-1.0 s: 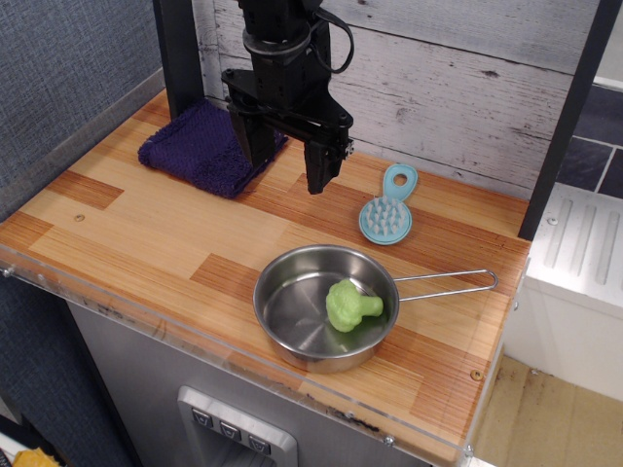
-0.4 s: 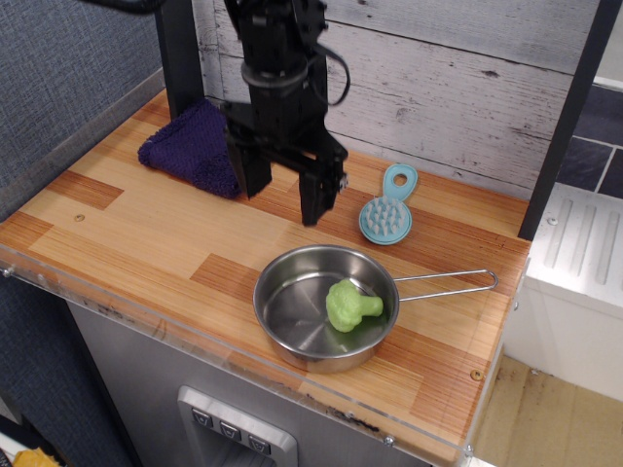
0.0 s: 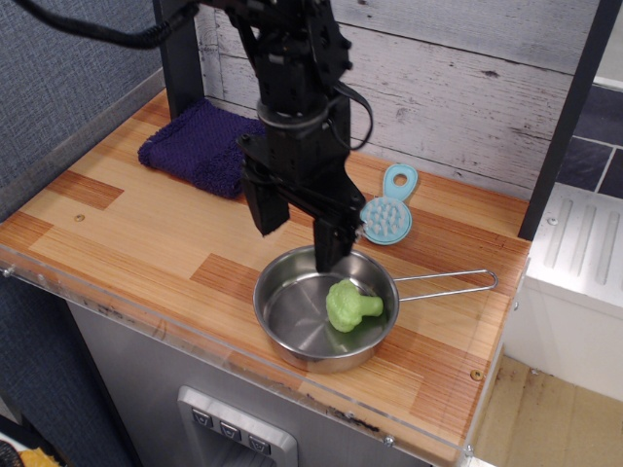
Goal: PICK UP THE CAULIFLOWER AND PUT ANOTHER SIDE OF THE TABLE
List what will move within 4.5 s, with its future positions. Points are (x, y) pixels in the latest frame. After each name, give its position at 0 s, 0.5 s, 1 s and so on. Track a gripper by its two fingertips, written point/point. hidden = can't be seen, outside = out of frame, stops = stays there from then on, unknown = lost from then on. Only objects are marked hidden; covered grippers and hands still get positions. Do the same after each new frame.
green toy cauliflower: (350, 306) (344, 300) (338, 294) (277, 240) (215, 187) (162, 171) (114, 180) (90, 202) (82, 233) (90, 259)
black robot gripper: (268, 233)/(326, 270) (288, 264)/(340, 299) (309, 296)/(353, 329) (249, 246)/(295, 271) (189, 197)/(237, 213) (139, 181)/(182, 195) (95, 189)/(129, 204) (74, 193)/(109, 213) (68, 196)/(111, 221) (110, 165)/(165, 185)

